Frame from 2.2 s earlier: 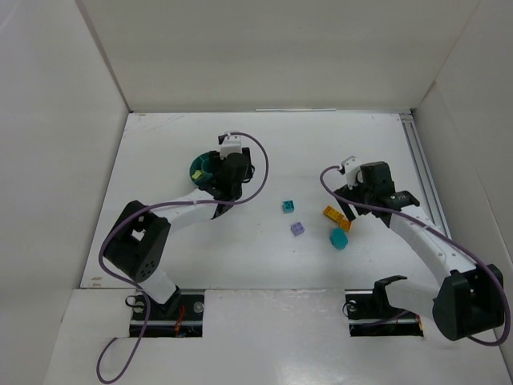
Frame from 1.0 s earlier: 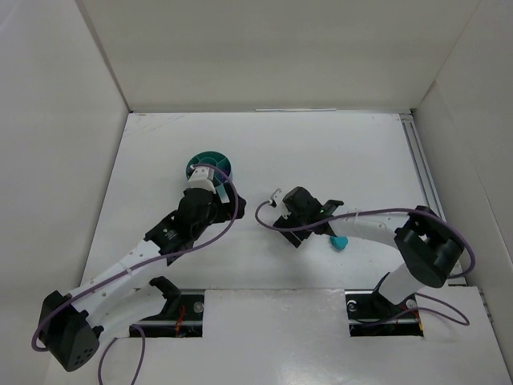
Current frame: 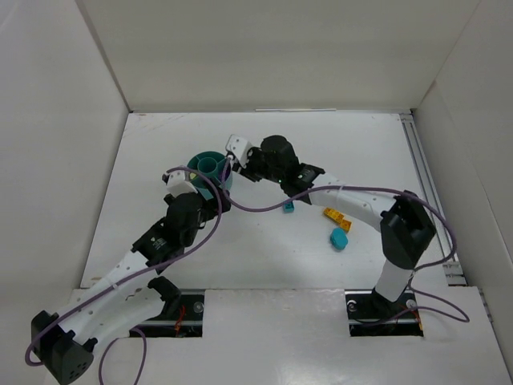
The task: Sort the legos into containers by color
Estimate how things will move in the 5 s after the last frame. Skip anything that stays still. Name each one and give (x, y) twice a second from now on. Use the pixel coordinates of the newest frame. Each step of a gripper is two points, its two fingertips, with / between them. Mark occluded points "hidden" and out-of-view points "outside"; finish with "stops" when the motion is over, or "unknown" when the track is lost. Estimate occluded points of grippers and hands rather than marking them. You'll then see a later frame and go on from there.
long orange lego brick: (333, 214) (333, 214) (333, 214) (333, 214) (333, 214) (333, 214) (333, 214) (334, 213) (302, 190) (247, 150) (222, 140)
robot's left gripper: (200, 201)/(227, 191) (191, 201)/(217, 188) (187, 201)/(213, 188) (187, 202)/(213, 188) (195, 202)/(222, 191) (205, 202)/(232, 194) (207, 202)/(234, 195) (207, 202)/(235, 195) (202, 200)/(229, 191) (184, 183)/(209, 167) (185, 180)/(210, 165)
robot's right gripper: (237, 167)/(241, 157) (215, 169)/(216, 159) (216, 171)/(218, 161) (217, 175)/(220, 157) (284, 181)/(296, 161) (329, 209)/(344, 192) (324, 216)/(339, 200) (332, 216)/(337, 209) (300, 191)/(305, 183) (238, 147)/(240, 138) (217, 145)/(220, 137)

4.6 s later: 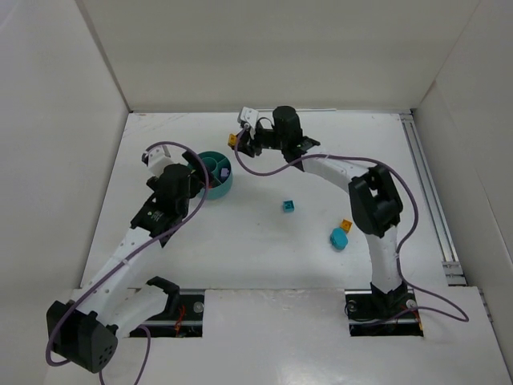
long orange lego brick: (234, 141) (218, 140) (214, 146) (212, 147) hidden hidden hidden hidden hidden hidden hidden
small orange lego brick: (345, 225) (345, 225) hidden hidden hidden (345, 225) (345, 225) (311, 196) (278, 167) (267, 156) hidden
robot's left gripper: (182, 183)/(206, 167) (185, 180)/(210, 165) (185, 181)/(210, 166) (185, 181)/(210, 166) (186, 181)/(211, 167) (192, 182)/(217, 169) (212, 188)/(238, 180) (214, 187)/(239, 180) (213, 189)/(239, 182) (209, 187)/(234, 180) (205, 188)/(231, 180)
robot's right gripper: (231, 147)/(234, 138) (215, 146)/(218, 138) (211, 152)/(215, 145) (208, 155)/(212, 148) (207, 159)/(212, 148) (215, 158)/(225, 139) (312, 182)/(337, 173) (340, 227)/(362, 227) (322, 211)/(342, 206) (272, 164)/(290, 151) (255, 163)/(270, 153)

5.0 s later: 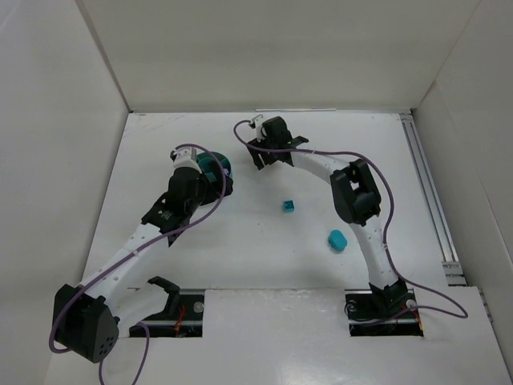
small orange lego brick: hidden hidden (224, 143) (212, 145) hidden hidden (213, 159) stops
robot's left gripper: (205, 188)/(231, 180) (204, 188)/(230, 180) (194, 189)/(219, 177) (193, 189)/(218, 177) (192, 190)/(217, 178) (193, 191)/(218, 179) (220, 196)/(246, 190) (269, 204)/(293, 205) (280, 203)/(303, 205) (283, 207)/(298, 207) (285, 205)/(293, 205)
robot's right gripper: (256, 163)/(270, 154) (259, 161)/(266, 157) (227, 147)/(232, 139) (214, 150)/(218, 142) (211, 155)/(216, 145) (215, 162)/(225, 144) (308, 152)/(334, 138) (375, 184)/(407, 181) (379, 192)/(411, 188) (379, 195)/(411, 191) (377, 197)/(408, 192)

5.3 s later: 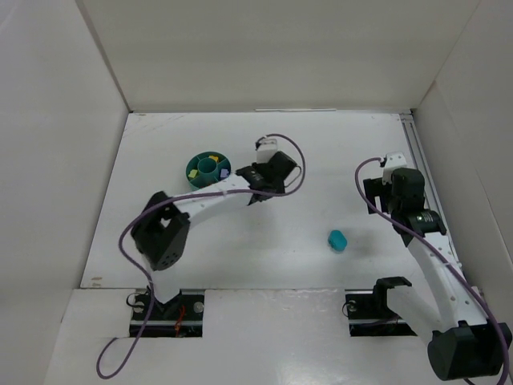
rounded teal lego brick: (337, 240) (337, 240) (337, 240) (337, 240) (335, 242) (323, 233) (259, 176) (210, 154) (195, 157) (196, 159) hidden
robot's left gripper: (267, 187)/(276, 186) (205, 167)/(212, 163) (201, 166)/(208, 162) (196, 165)/(217, 154) (200, 173)/(226, 162) (199, 178)/(225, 168) (185, 198)/(208, 181) (170, 199)/(186, 178) (174, 201)/(190, 180) stops
robot's right gripper: (375, 198)/(406, 192) (373, 198)/(403, 192) (372, 199)/(402, 193) (353, 212)/(379, 201) (321, 243)/(340, 225) (324, 243)/(334, 235) (264, 187)/(271, 176) (197, 162)/(201, 149) (189, 163)/(193, 151) (192, 166)/(196, 154) (196, 170)/(204, 148)

